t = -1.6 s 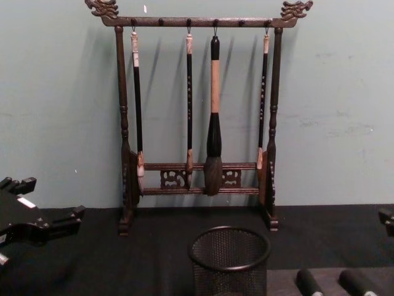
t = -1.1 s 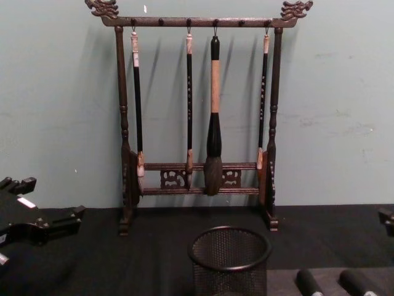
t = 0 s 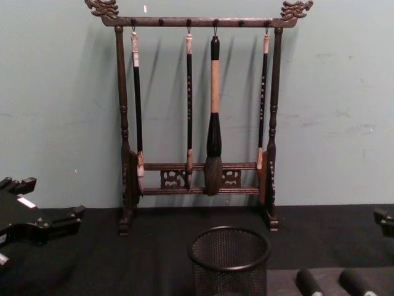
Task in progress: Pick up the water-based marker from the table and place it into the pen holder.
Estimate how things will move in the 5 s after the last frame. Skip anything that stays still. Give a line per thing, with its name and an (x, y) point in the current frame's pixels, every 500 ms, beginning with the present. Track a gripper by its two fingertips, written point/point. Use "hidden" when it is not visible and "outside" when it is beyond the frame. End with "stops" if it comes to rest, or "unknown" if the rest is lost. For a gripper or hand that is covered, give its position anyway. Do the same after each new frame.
silver marker with black cap: (368, 294) (368, 294) (368, 294) (368, 294) (368, 294) (368, 294) (368, 294) (366, 294) (367, 287) (372, 248) (348, 195)
robot's right gripper: (380, 215)/outside (360, 235)/outside (354, 266)/(393, 244) (352, 291)/(391, 268) outside/(389, 284) outside/(387, 290) outside/(386, 291) outside/(377, 295) outside (364, 242)/(372, 237) (337, 180)/(345, 175)

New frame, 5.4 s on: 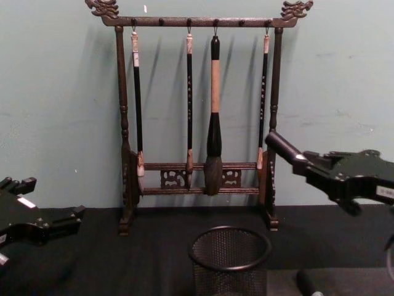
silver marker with black cap: (313, 175) (265, 165) (220, 179) (209, 198) (207, 214) (206, 215) (218, 254) stops
robot's right gripper: (299, 164)/(306, 159) (251, 155)/(258, 150) (204, 170)/(212, 165) (194, 188)/(201, 183) (192, 205)/(200, 200) (192, 208)/(199, 202) (182, 212)/(205, 196) (177, 217)/(211, 192) (212, 180)/(248, 161) (269, 189)/(307, 172) (293, 252)/(332, 233)

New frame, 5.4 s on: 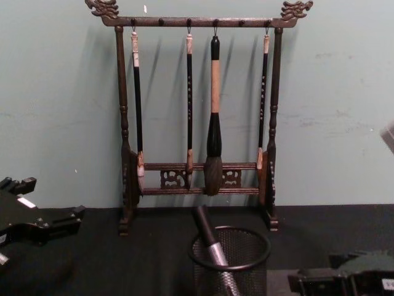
silver marker with black cap: (316, 294) (316, 294) (316, 294) (316, 294) (316, 294) (306, 294) (299, 295) (302, 266) (306, 218) (282, 195) (239, 187)
robot's right gripper: (294, 282)/(333, 260) outside/(333, 282) outside/(329, 287) outside/(330, 291) outside/(330, 291) outside outside (307, 278)/(315, 273) (303, 208)/(311, 204) (269, 178)/(277, 174) (226, 174)/(233, 170)

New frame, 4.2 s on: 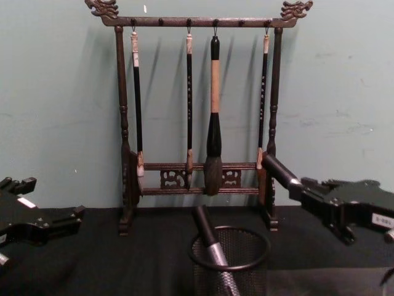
silver marker with black cap: (308, 199) (265, 192) (228, 188) (217, 199) (213, 213) (221, 241) (227, 258) stops
robot's right gripper: (297, 192)/(305, 188) (251, 176)/(259, 172) (214, 179)/(222, 175) (203, 191)/(211, 187) (199, 199)/(207, 196) (197, 200)/(209, 194) (186, 204)/(217, 190) (186, 200)/(224, 183) (242, 174)/(280, 158) (296, 211)/(337, 196) (303, 252)/(343, 237)

